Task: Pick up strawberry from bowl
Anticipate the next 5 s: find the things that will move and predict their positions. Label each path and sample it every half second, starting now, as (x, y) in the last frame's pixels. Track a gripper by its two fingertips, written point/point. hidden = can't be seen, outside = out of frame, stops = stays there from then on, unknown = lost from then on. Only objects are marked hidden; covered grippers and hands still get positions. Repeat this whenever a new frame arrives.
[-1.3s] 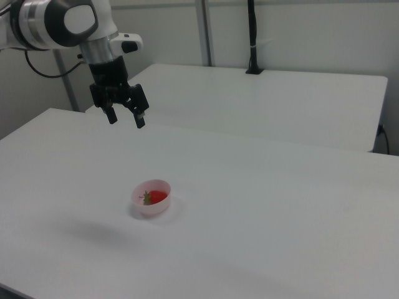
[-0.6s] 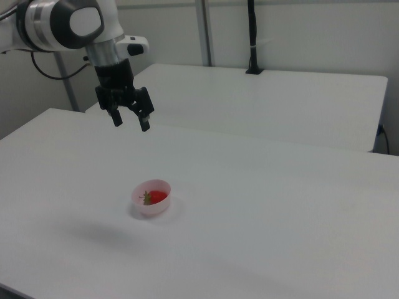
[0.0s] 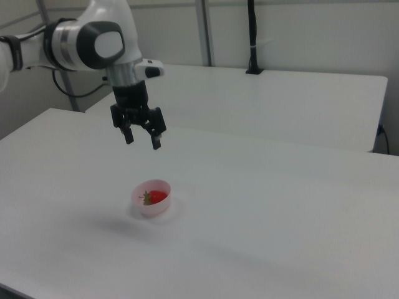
red strawberry: (155, 198) (155, 198) (155, 198) (154, 197) (153, 196) (167, 187) (183, 179) (220, 199) (227, 208) (229, 211) (229, 211)
gripper: (156, 148)/(131, 143) (161, 177)/(142, 171) (155, 193)/(141, 187) (154, 199)/(142, 193) (154, 199)/(145, 195) (154, 185)/(144, 182) (184, 179)/(172, 178) (227, 201)/(214, 201) (234, 208)/(217, 208) (203, 160)/(179, 157) (152, 136)/(130, 131)

